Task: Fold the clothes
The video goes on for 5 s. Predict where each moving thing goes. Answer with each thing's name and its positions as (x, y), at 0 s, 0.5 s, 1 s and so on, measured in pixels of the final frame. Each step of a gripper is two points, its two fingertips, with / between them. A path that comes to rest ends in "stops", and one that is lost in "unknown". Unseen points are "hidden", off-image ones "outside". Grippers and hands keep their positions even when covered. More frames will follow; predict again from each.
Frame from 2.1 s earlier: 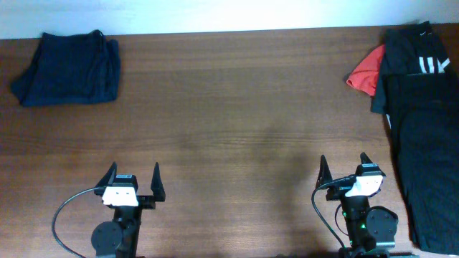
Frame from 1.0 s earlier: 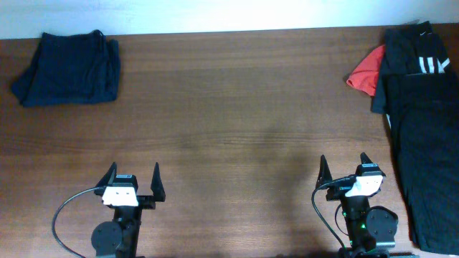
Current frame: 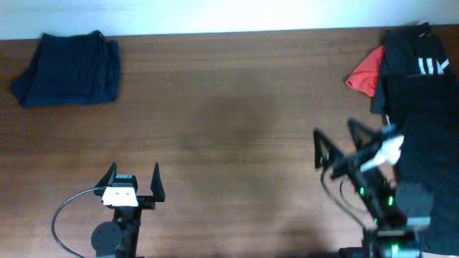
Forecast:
black shorts: (428, 159) (428, 159) (428, 159) (428, 159) (428, 159) (428, 159) (428, 159) (428, 158) (429, 152) (430, 147) (319, 136)
right gripper: (317, 130)/(351, 120) (380, 63)/(396, 70) (383, 76)/(399, 77) (388, 76)/(402, 77) (390, 77)/(404, 78) (393, 80)/(405, 81) (392, 78)/(401, 79) (393, 75)/(400, 76) (399, 69)/(405, 70) (405, 63)/(410, 64) (290, 77)/(296, 80)

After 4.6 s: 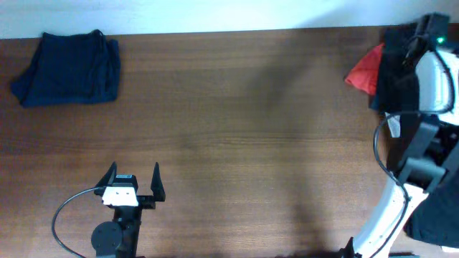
black shorts: (430, 145) (291, 133) (211, 126) (219, 125) (227, 124) (232, 123) (232, 123) (232, 123) (232, 123) (214, 128) (225, 131)
left gripper: (114, 162)/(157, 162) (114, 162)/(157, 162) (114, 162)/(157, 162) (114, 162)/(157, 162) (114, 162)/(157, 162) (121, 161)/(163, 165) (140, 159)/(179, 172) (135, 125)/(152, 139) (144, 114)/(145, 128) (129, 118)/(130, 126) (198, 115)/(203, 117)
right gripper: (406, 62)/(411, 63) (261, 81)/(267, 85) (191, 93)/(197, 99) (234, 93)/(237, 101) (276, 93)/(278, 104) (320, 89)/(322, 102) (364, 79)/(373, 93) stops

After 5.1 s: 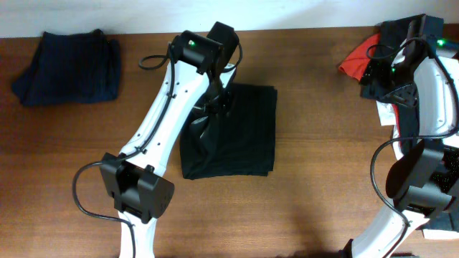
black shorts: (229, 131) (255, 129) (257, 129) (259, 129) (259, 127) (231, 113) (140, 67) (91, 51) (79, 64) (77, 69) (76, 70)
left gripper: (217, 115)/(223, 115) (270, 118)/(275, 119) (270, 122)/(281, 126) (274, 123)/(289, 129) (247, 115)/(256, 125) (202, 102)/(199, 111) (132, 50)/(134, 54) (82, 37)/(86, 41) (81, 54)/(84, 61) (104, 46)/(110, 59) (126, 47)/(135, 70)

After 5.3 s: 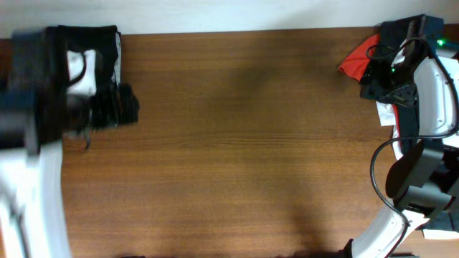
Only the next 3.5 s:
left gripper: (129, 86)/(138, 115) (124, 223)/(164, 225) (125, 158)/(169, 169) (110, 162)/(153, 162) stops
right gripper: (364, 79)/(373, 93) (364, 79)/(373, 93) (364, 79)/(373, 93) (364, 79)/(373, 93) (363, 76)/(370, 93) (343, 93)/(356, 110) (319, 152)/(359, 145) (321, 152)/(361, 149)

